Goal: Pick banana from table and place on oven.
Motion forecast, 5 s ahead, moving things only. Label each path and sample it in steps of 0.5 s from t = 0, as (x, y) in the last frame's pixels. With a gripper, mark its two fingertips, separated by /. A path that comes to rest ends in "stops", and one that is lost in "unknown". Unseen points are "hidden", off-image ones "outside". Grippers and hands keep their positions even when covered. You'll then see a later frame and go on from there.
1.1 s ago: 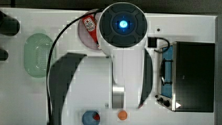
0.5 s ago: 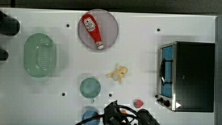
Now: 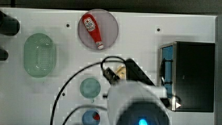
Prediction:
peeled yellow toy banana: (118, 74) hidden (118, 74) (118, 74) hidden hidden hidden hidden (150, 74) (173, 77) hidden
gripper: (127, 95)/(111, 76) (122, 89)/(110, 76) (125, 80)/(116, 68) (125, 84)/(116, 73) (119, 81)/(114, 75) (120, 74)/(117, 70) (119, 72)/(116, 68) (127, 78)/(122, 71) (150, 79)/(146, 73) (190, 83)/(186, 77) (198, 87)/(191, 82)

